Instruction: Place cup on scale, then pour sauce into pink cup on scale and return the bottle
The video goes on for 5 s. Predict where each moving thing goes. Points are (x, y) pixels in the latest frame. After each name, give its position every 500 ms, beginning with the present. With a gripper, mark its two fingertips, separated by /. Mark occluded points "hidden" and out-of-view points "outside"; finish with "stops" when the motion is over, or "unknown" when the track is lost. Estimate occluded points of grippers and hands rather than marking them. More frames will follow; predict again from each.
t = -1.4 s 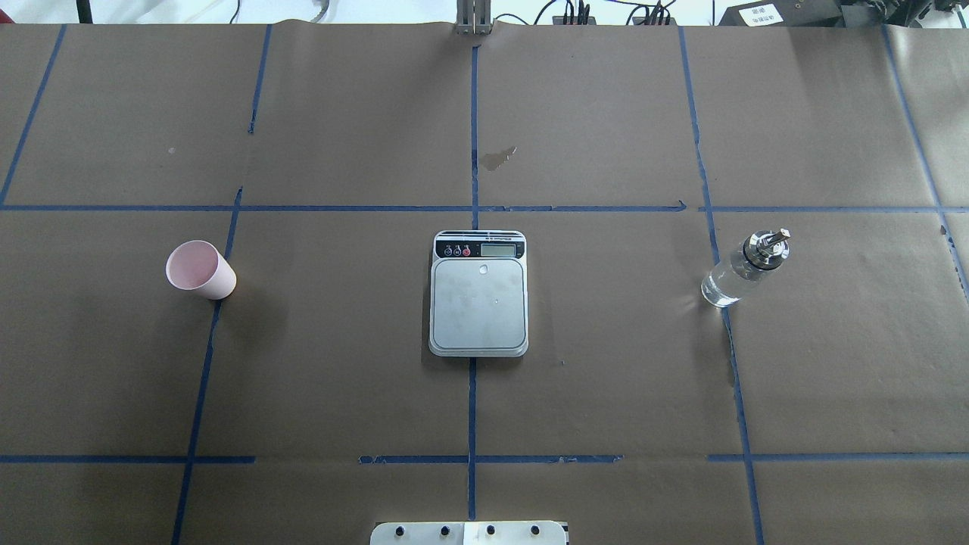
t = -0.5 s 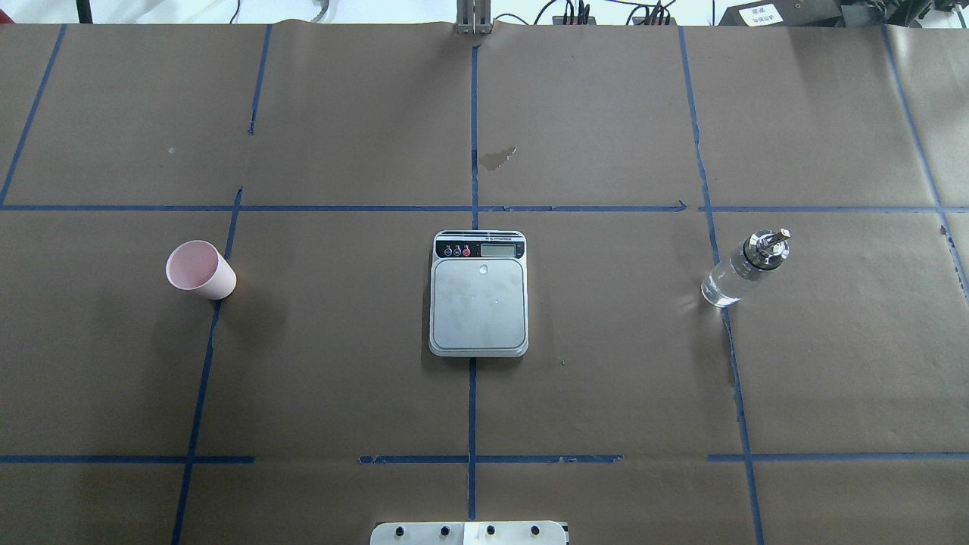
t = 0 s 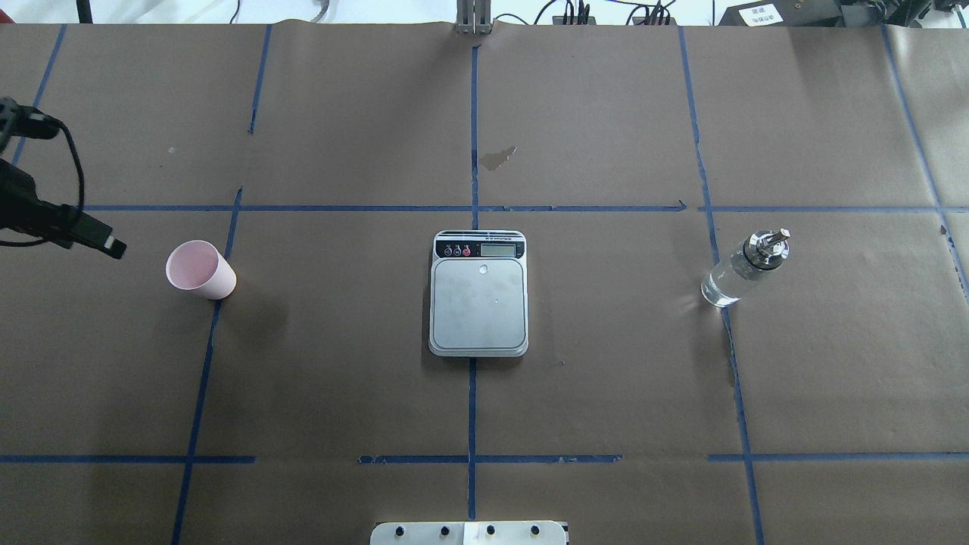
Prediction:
pink cup: (201, 269) (201, 269) (201, 269) (201, 269) (216, 258) (302, 243) (431, 263) (478, 285) stops
robot's left gripper: (72, 240)/(118, 251) (128, 282)/(174, 287) (147, 275)/(192, 279) (158, 268)/(199, 272) (175, 260)/(186, 261) (264, 233)/(266, 233) (428, 263)/(430, 263) (452, 287)/(454, 286) (449, 284)/(453, 283) (445, 279)/(474, 273) (441, 269)/(481, 261)
robot's right gripper: outside outside outside outside outside (959, 206)/outside (921, 213)/(949, 211) (883, 207)/(914, 206) (844, 205)/(877, 207) (815, 241)/(850, 244) (789, 292)/(826, 296)

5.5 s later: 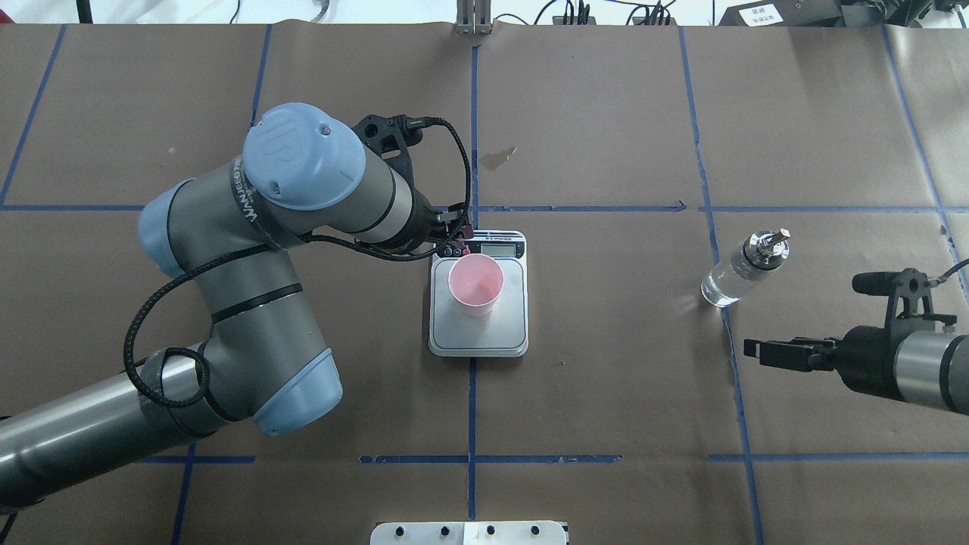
clear glass bottle with metal spout: (743, 269) (743, 269) (743, 269) (743, 269) (743, 269) (743, 269) (743, 269) (743, 269) (741, 268) (717, 255) (692, 242)
robot's left gripper: (418, 247)/(458, 239) (376, 207)/(416, 201) (317, 174)/(357, 175) (295, 157)/(336, 158) (290, 152)/(331, 153) stops
robot's right gripper: (745, 345)/(791, 343) (737, 336)/(790, 330) (740, 307)/(797, 302) (734, 296)/(791, 292) (726, 289)/(783, 285) (714, 284)/(771, 280) (720, 280)/(777, 276) (709, 267)/(766, 264) (712, 259)/(755, 257) (696, 241)/(737, 232) (658, 236)/(697, 225)

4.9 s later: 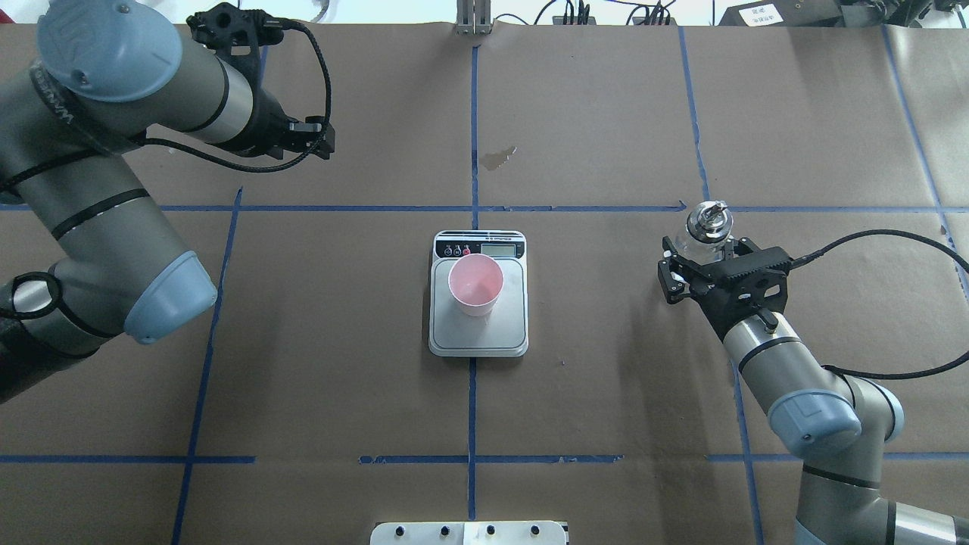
clear glass bottle with metal spout: (698, 244) (666, 236) (635, 228) (606, 224) (587, 232) (575, 236) (575, 236) (576, 232) stops
robot's right gripper: (664, 238)/(704, 227) (629, 231)/(667, 221) (609, 230)/(648, 215) (582, 222)/(620, 199) (573, 228)/(599, 198) (570, 241)/(583, 209) (573, 238)/(577, 207) (577, 231)/(573, 200) (582, 223)/(570, 194) (583, 217)/(570, 188) (574, 226)/(581, 195)

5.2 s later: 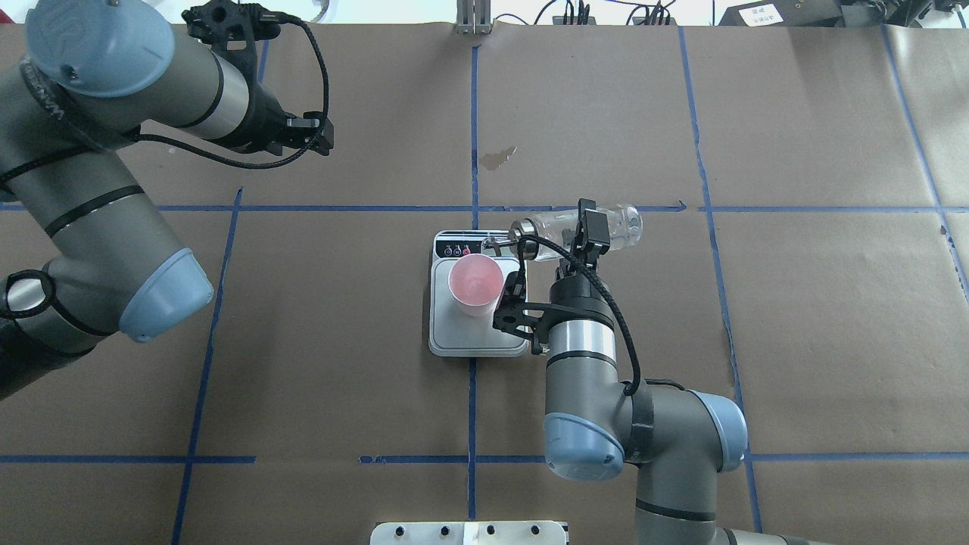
clear glass bottle with metal spout: (578, 232) (587, 244) (652, 257) (704, 261) (730, 265) (732, 270) (725, 276) stops
robot's right gripper: (571, 231)/(586, 201) (572, 244)/(606, 219) (623, 249)/(664, 235) (680, 253)/(722, 245) (697, 256)/(737, 252) (700, 262)/(739, 259) (694, 263)/(738, 259) (691, 266)/(748, 262) (689, 271)/(746, 265) (687, 291)/(744, 283) (720, 319)/(779, 308)

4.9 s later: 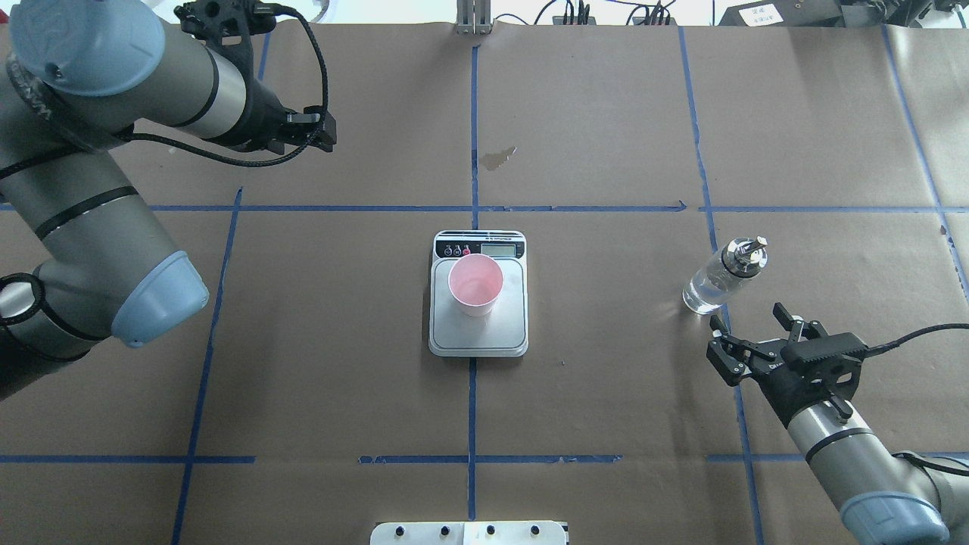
robot's left gripper: (284, 146)/(329, 144) (283, 146)/(329, 144) (281, 147)/(327, 145) (268, 155)/(314, 155) (224, 143)/(269, 150) (94, 108)/(142, 123) outside/(10, 155) outside outside outside outside
robot's right gripper: (712, 315)/(771, 305) (790, 325)/(847, 313) (823, 312)/(876, 303) (821, 262)/(870, 256) (845, 206)/(890, 208) (886, 176)/(934, 180) (894, 190)/(943, 195) (900, 167)/(950, 175) (919, 170)/outside (947, 187)/outside outside

